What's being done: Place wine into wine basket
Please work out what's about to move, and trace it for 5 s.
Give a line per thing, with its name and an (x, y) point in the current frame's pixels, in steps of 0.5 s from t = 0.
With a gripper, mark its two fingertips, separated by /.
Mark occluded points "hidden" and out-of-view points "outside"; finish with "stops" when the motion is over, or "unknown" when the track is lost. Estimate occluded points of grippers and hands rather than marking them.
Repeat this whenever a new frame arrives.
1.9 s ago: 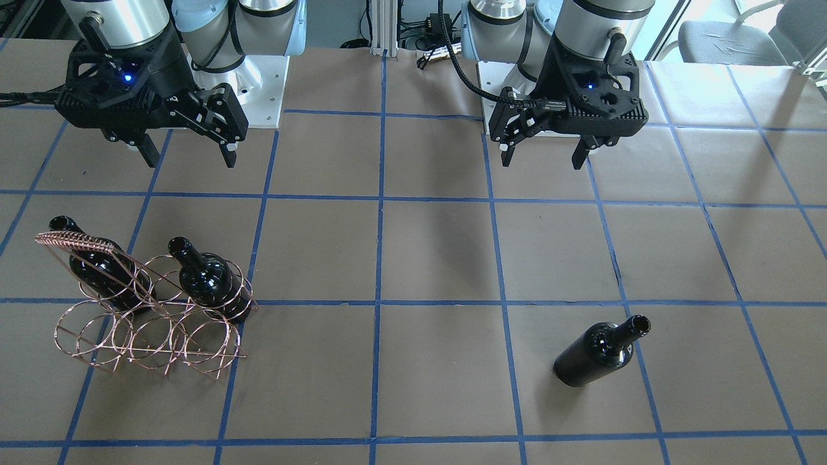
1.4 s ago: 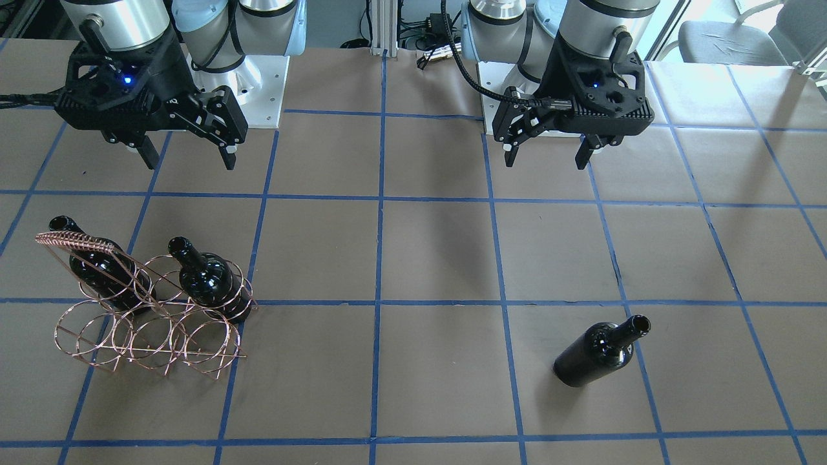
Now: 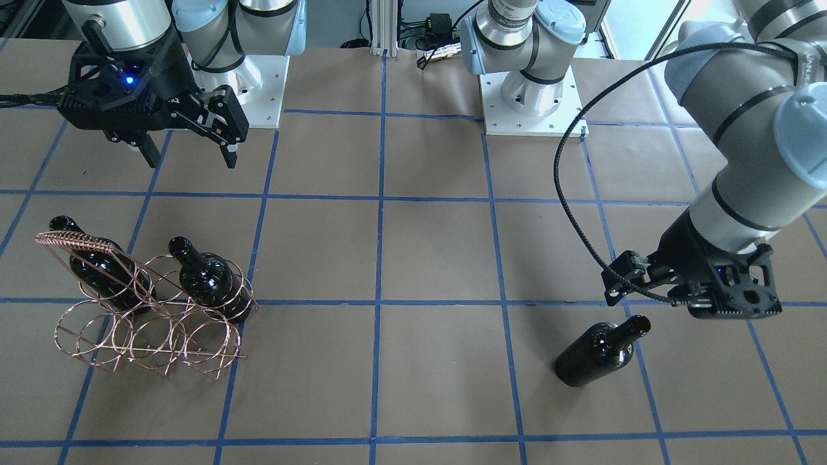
dark wine bottle: (598, 353) (599, 352) (600, 352) (585, 317) (554, 250) (517, 233) (479, 226) (452, 222) stops
robot's left gripper: (675, 290)/(615, 290) (659, 313)/(599, 309) (647, 309)/(612, 306) (644, 289)/(622, 287) (608, 209)/(587, 210) (523, 157)/(505, 160) (490, 157)/(472, 160) (483, 164)/(466, 168) (492, 162)/(456, 168) (516, 139)/(458, 149) (535, 128)/(471, 134)

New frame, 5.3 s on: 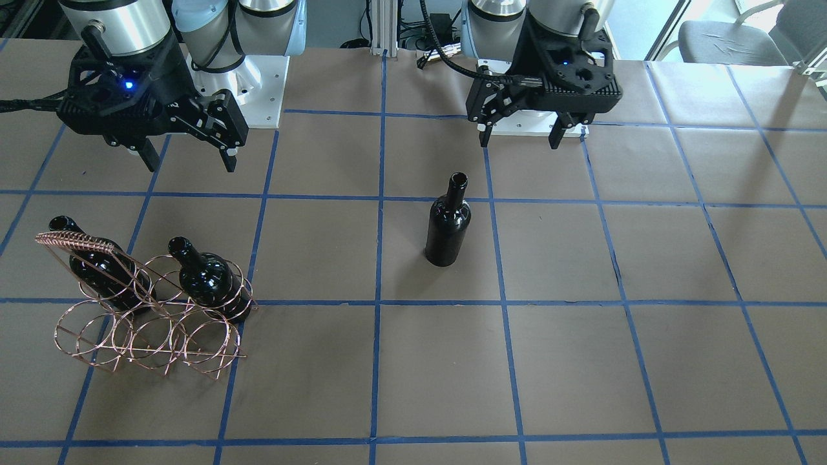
dark wine bottle: (447, 226) (447, 226) (447, 226) (447, 226) (447, 226) (447, 226) (447, 226) (447, 226) (447, 226) (441, 223) (395, 201)
robot's left gripper: (559, 136)/(493, 137) (590, 140)/(522, 139) (591, 139)/(523, 138) (591, 138)/(522, 137) (597, 137)/(528, 136) (621, 137)/(549, 138) (630, 138)/(558, 140) (635, 137)/(563, 139) (642, 136)/(571, 138) stops
robot's right gripper: (230, 169)/(159, 168) (245, 163)/(174, 162) (347, 155)/(281, 152) (443, 157)/(384, 151) (474, 171)/(419, 162) (479, 183)/(425, 174) (478, 195)/(427, 186) (470, 198)/(435, 192) (465, 199)/(442, 195) (464, 197)/(446, 194) (452, 183)/(433, 180)

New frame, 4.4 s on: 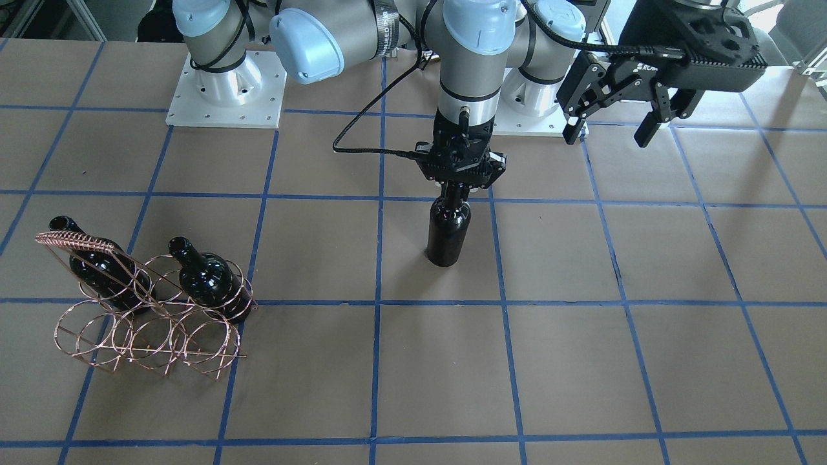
dark wine bottle: (447, 226) (400, 204) (354, 182) (255, 154) (174, 168) (130, 205) (132, 243) (136, 251) (142, 256) (147, 261) (150, 267)
robot's left gripper: (642, 136)/(571, 138) (642, 135)/(570, 137) (642, 133)/(571, 135) (627, 134)/(557, 136) (579, 123)/(513, 121) (629, 126)/(560, 128) (637, 133)/(571, 142) (624, 144)/(560, 147) (652, 147)/(582, 149) (664, 131)/(592, 135) (646, 141)/(577, 146)
robot's right gripper: (464, 197)/(445, 194) (458, 186)/(439, 183) (376, 153)/(355, 149) (246, 102)/(223, 98) (142, 114)/(117, 111) (102, 166)/(76, 162) (102, 202)/(76, 199) (110, 210)/(85, 207) (116, 215)/(92, 212) (126, 230)/(102, 227) (133, 237)/(110, 235)

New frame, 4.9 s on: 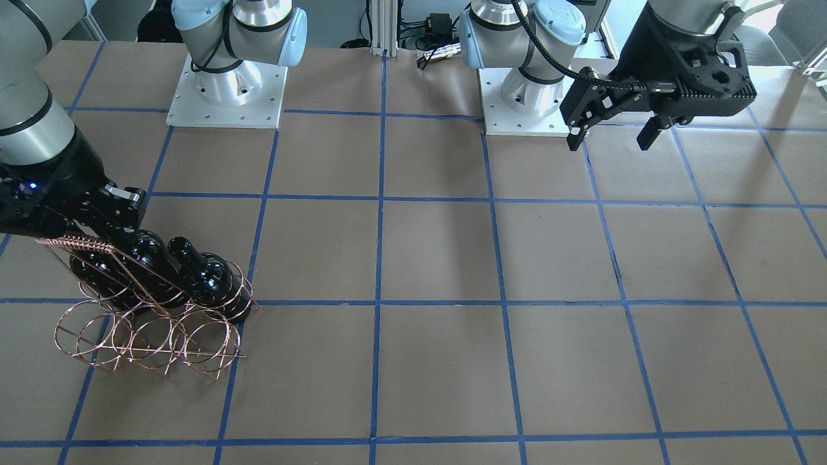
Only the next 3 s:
robot's right gripper: (131, 237)/(109, 234) (135, 238)/(112, 236) (136, 243)/(114, 240) (141, 245)/(113, 242) (150, 233)/(85, 224) (221, 174)/(152, 165) (245, 159)/(176, 152)

